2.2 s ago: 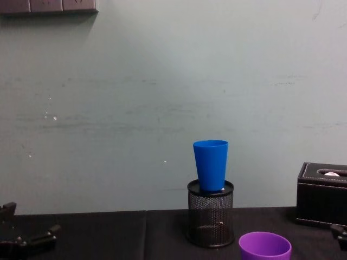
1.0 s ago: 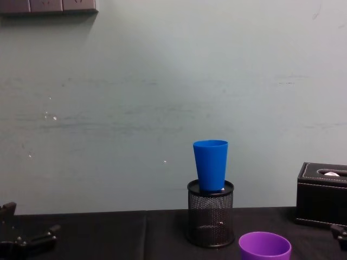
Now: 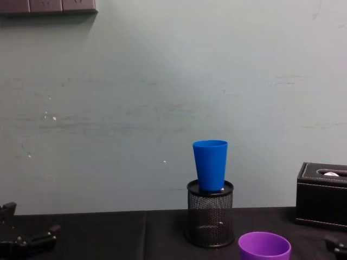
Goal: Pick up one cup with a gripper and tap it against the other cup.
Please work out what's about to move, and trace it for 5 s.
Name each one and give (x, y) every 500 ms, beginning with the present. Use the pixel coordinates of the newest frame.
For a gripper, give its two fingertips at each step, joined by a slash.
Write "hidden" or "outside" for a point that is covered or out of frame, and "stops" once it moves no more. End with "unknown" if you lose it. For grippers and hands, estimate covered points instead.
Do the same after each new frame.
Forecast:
robot's right gripper: (329, 243)/outside (313, 259)/outside outside/(334, 244) outside/(320, 250) outside/(303, 246) outside/(289, 244) outside/(278, 240) outside/(272, 240) outside/(271, 240) outside/(266, 242) (240, 259)/(266, 243)

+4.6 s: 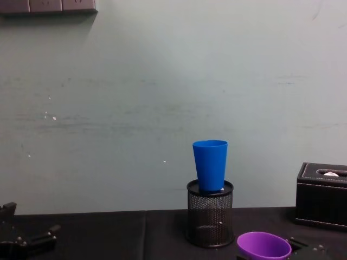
purple plastic cup: (265, 253) (264, 253) (263, 247) (267, 230) (271, 211) (275, 196) (276, 193) (270, 189) (262, 180) (253, 171) (246, 165)
robot's right gripper: outside/(266, 243) (240, 259)/(266, 243) (239, 247)/(264, 231) (243, 221)/(269, 205) (248, 198)/(274, 185) (253, 178)/(280, 167) (252, 179)/(279, 168) (250, 176)/(277, 165) (239, 166)/(265, 158) (232, 155)/(257, 148) (226, 152)/(251, 145)

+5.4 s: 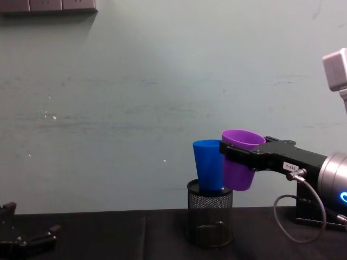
purple plastic cup: (241, 159) (238, 157) (236, 156) (234, 153) (232, 154) (230, 154) (233, 155) (239, 158) (248, 163) (252, 165) (252, 165)
robot's right gripper: (222, 146)/(246, 139) (220, 144)/(244, 137) (218, 143)/(241, 136) (216, 142)/(240, 135) (213, 140)/(236, 133) (213, 141)/(236, 135) (212, 142)/(235, 136) (221, 143)/(245, 136) (228, 150)/(252, 142) (234, 152)/(258, 145) (233, 152)/(257, 144)

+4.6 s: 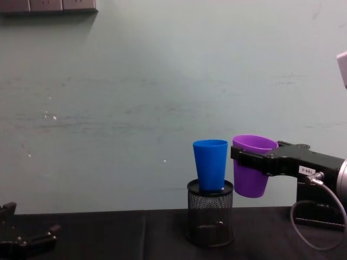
purple plastic cup: (253, 165) (252, 165) (254, 166) (260, 176) (268, 194) (273, 214) (276, 235) (277, 248) (277, 252) stops
robot's right gripper: (234, 152)/(258, 144) (233, 152)/(257, 144) (234, 151)/(258, 144) (242, 161)/(266, 152) (247, 180)/(270, 170) (250, 202)/(274, 190) (254, 231)/(278, 216) (253, 250)/(276, 233) (253, 256)/(275, 239) outside/(276, 243) outside/(275, 243)

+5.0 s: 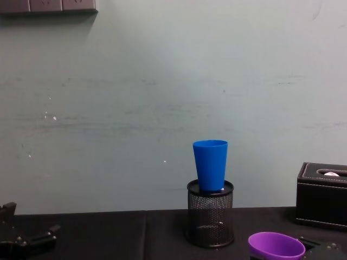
robot's right gripper: outside/(275, 243) outside/(280, 240) outside/(280, 239) (250, 248)/(281, 225) (253, 226)/(285, 207) (252, 211)/(285, 193) (252, 211)/(285, 194) (261, 199)/(296, 187) (280, 200)/(317, 190) (291, 212)/(329, 202) (295, 230)/(334, 218)

